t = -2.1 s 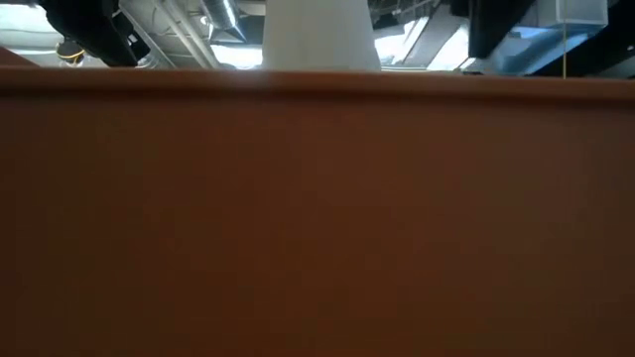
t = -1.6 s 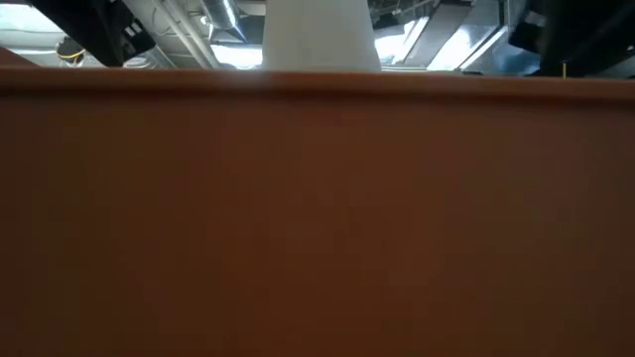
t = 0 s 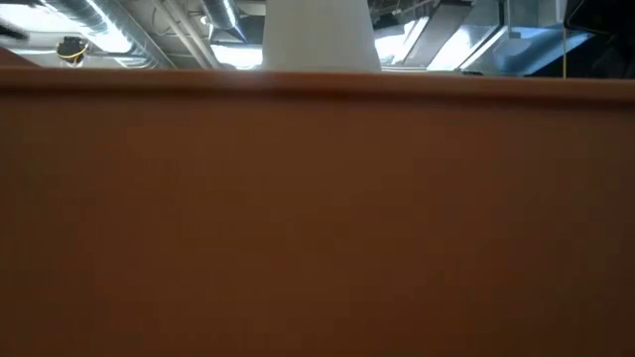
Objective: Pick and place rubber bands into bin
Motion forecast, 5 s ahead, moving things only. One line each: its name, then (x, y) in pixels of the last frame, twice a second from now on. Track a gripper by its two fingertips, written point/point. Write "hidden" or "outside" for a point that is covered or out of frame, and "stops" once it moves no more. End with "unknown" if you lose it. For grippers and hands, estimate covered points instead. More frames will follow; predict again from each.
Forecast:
left gripper: outside outside outside outside (272, 18)/(288, 18) (219, 144)/(254, 144) (209, 143)/(257, 142) (247, 66)/(268, 64) (231, 53)/(245, 51) (180, 84)/(201, 81) (129, 114)/(157, 111)

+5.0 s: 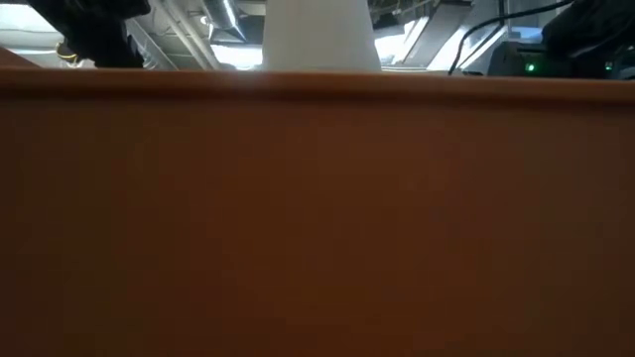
left gripper: (129, 114)/(157, 111) (131, 114)/(159, 111) (131, 114)/(159, 111) (133, 114)/(160, 111) (135, 114)/(162, 111) (143, 114)/(171, 111) (148, 112)/(176, 109) (148, 110)/(175, 108) (147, 109)/(175, 107) (147, 100)/(174, 97) (125, 73)/(146, 66)
right gripper: (501, 169)/(536, 169) (498, 171)/(533, 171) (505, 171)/(527, 171) (502, 177)/(518, 177) (513, 143)/(530, 143) (405, 52)/(420, 54) (298, 98)/(317, 98) (278, 148)/(320, 148) (243, 95)/(274, 92) outside outside

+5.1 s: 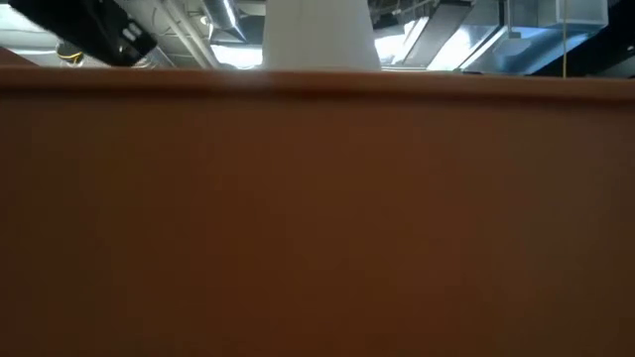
red rubber band: hidden hidden hidden hidden hidden (147, 52) (190, 37) hidden hidden hidden hidden
left gripper: (119, 67)/(139, 60) (74, 88)/(95, 86) (81, 138)/(118, 138) (74, 154)/(107, 154) (68, 152)/(89, 152) (95, 77)/(112, 77) outside outside outside outside (199, 47)/(214, 43)

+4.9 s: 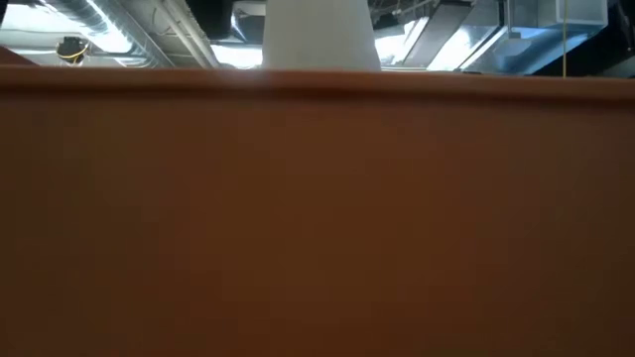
left gripper: (210, 40)/(224, 36) (156, 77)/(172, 74) (135, 62)/(147, 59) (134, 57)/(145, 54) (139, 56)/(150, 53) (144, 53)/(155, 50) (146, 53)/(156, 50) (148, 53)/(159, 50) (147, 57)/(157, 54) (144, 62)/(155, 60) (123, 82)/(141, 79)

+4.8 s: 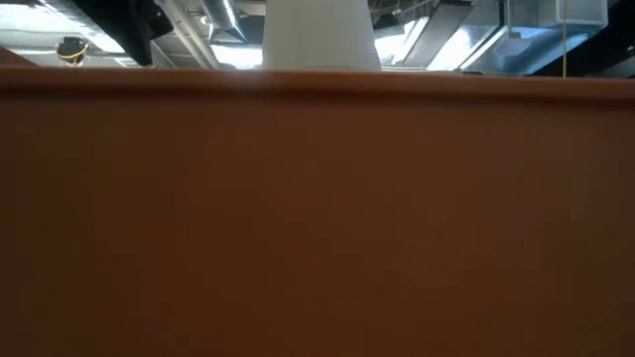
left gripper: (142, 65)/(153, 63) (94, 106)/(123, 103) (84, 110)/(116, 107) (84, 105)/(114, 102) (101, 104)/(131, 101) (136, 111)/(167, 108) (181, 127)/(215, 124) (195, 143)/(224, 142) (208, 159)/(233, 159) (236, 124)/(252, 124) (314, 18)/(329, 18)
right gripper: outside (415, 3)/(431, 4) (416, 37)/(434, 38) (418, 79)/(438, 81) (435, 87)/(454, 89) (481, 106)/(504, 107) (551, 145)/(580, 145) (551, 152)/(580, 152) (551, 159)/(580, 159) (556, 167)/(585, 167) (575, 169)/(605, 169)

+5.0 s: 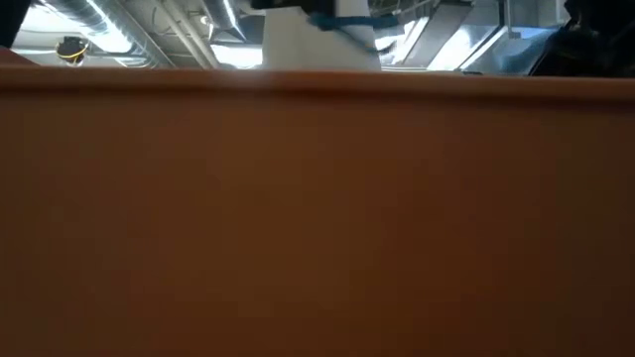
left gripper: (314, 18)/(329, 18) (303, 149)/(322, 149) (218, 159)/(268, 159) (266, 46)/(278, 43) (218, 67)/(233, 63) (169, 96)/(190, 93) (131, 128)/(161, 126) (143, 126)/(172, 124) (154, 124)/(184, 121) stops
right gripper: (575, 169)/(605, 169) (577, 167)/(607, 167) (577, 164)/(607, 164) (580, 134)/(610, 134) (518, 156)/(548, 156) (465, 170)/(494, 170) (432, 172)/(462, 172) (434, 165)/(464, 165) (437, 159)/(466, 159) (461, 145)/(491, 145) (479, 136)/(509, 136)

